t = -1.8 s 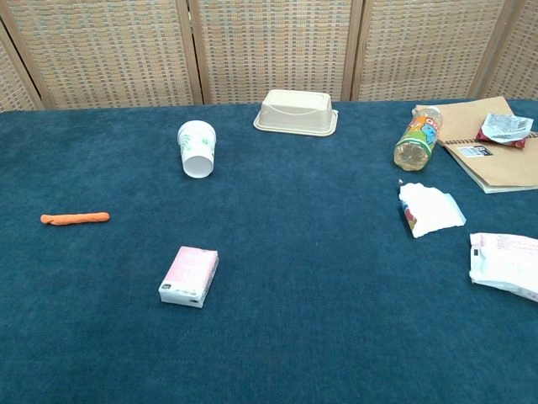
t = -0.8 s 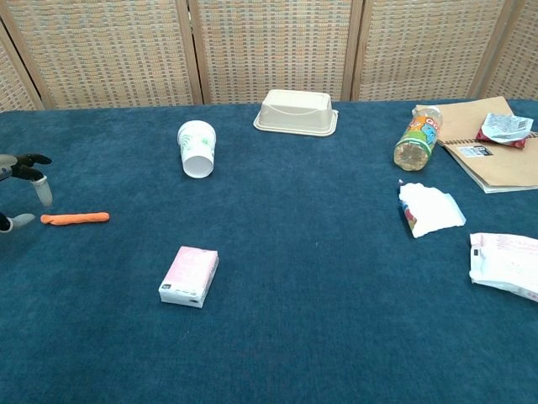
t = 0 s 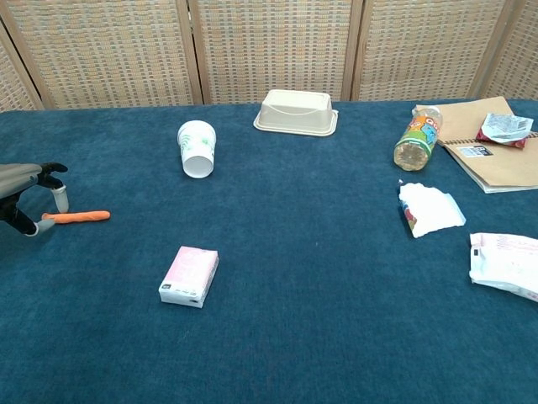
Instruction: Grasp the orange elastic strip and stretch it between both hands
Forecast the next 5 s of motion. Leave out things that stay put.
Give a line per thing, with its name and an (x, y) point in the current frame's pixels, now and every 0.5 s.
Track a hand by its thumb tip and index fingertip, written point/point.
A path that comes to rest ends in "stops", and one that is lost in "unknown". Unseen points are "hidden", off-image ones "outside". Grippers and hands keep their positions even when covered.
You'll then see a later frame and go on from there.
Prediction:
orange elastic strip: (76, 217) (75, 219) (75, 219) (78, 209) (98, 173) (178, 110) (302, 91) (375, 105) (387, 106) (392, 112) (395, 115)
left robot hand: (53, 221)/(64, 211) (57, 225)/(65, 215) (59, 225)/(64, 218) (61, 215)/(67, 207) (81, 185)/(86, 175) (159, 136)/(164, 123) (280, 122)/(283, 110) (349, 136)/(351, 126) (361, 137)/(361, 128) (366, 143)/(366, 133) (369, 146)/(368, 136)
right robot hand: outside outside outside outside outside outside outside (506, 74)/(478, 41) (449, 91)/(427, 61) (428, 98)/(414, 76) (422, 100)/(411, 83)

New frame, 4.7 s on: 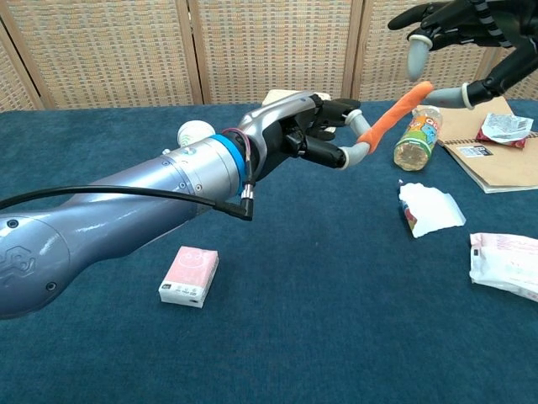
orange elastic strip: (394, 115) (395, 114) (395, 114) (398, 110) (398, 111) (395, 113) (396, 112) (399, 113) (402, 114) (404, 110) (400, 107)
left robot hand: (367, 146)/(367, 136) (370, 146)/(369, 136) (369, 146)/(368, 136) (370, 143)/(370, 134) (371, 144)/(370, 134) (368, 144)/(368, 135) (369, 143)/(368, 135) (371, 142)/(370, 133) (373, 143)/(372, 134) (371, 136)/(371, 128) (347, 129)/(350, 122)
right robot hand: (423, 98)/(413, 80) (421, 102)/(409, 86) (419, 101)/(409, 88) (419, 101)/(412, 88) (419, 100)/(411, 89) (417, 99)/(407, 88) (416, 98)/(406, 88) (421, 99)/(412, 91) (426, 91)/(414, 94) (431, 83)/(417, 91) (450, 78)/(435, 88)

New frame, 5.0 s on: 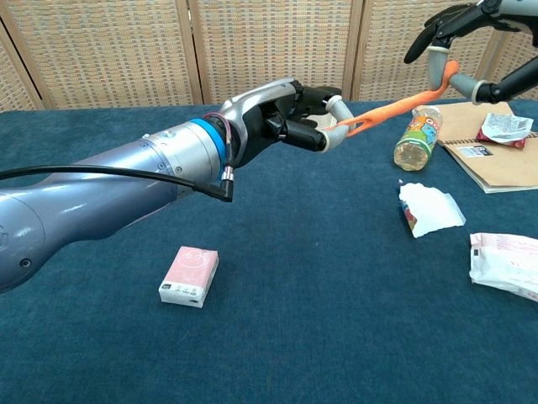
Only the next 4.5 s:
orange elastic strip: (400, 107) (387, 105) (352, 114) (311, 135) (289, 136) (272, 108) (232, 136) (82, 173) (75, 214) (72, 213)
left robot hand: (347, 129)/(350, 122) (268, 107)/(272, 101) (134, 77)/(139, 73) outside outside outside outside outside outside outside
right robot hand: (450, 78)/(435, 88) (481, 86)/(468, 97) (534, 118)/(523, 128) outside outside outside outside outside outside outside

